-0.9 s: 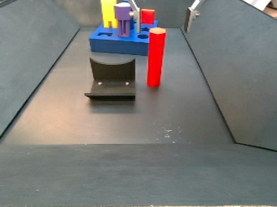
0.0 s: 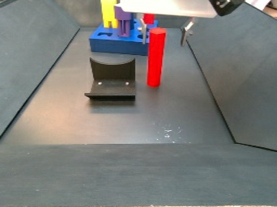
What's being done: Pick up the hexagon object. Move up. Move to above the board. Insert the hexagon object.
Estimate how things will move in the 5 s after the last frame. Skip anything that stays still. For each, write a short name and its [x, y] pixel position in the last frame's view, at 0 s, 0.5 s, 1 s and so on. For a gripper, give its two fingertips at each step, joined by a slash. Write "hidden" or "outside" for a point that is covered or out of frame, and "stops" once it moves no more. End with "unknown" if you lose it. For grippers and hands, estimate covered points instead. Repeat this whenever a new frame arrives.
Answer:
red hexagonal peg: [156, 57] [156, 57] [152, 57] [152, 57] [152, 54] [153, 40] [153, 27] [154, 15] [155, 8] hidden [155, 3]
gripper: [147, 42]/[180, 45] [138, 42]/[171, 46] [146, 44]/[160, 46] [146, 44]/[160, 46] [146, 42]/[161, 43] [147, 23]/[163, 25] [143, 1]/[163, 2] outside outside outside outside

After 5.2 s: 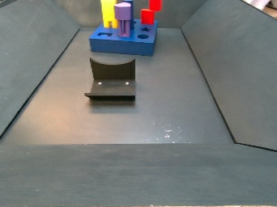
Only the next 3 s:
red hexagonal peg: [155, 3] [151, 10] [149, 12] [146, 13] [144, 15] [143, 17] [143, 19]
gripper: outside outside outside outside outside [140, 3]/[143, 6] [141, 10]/[144, 13]

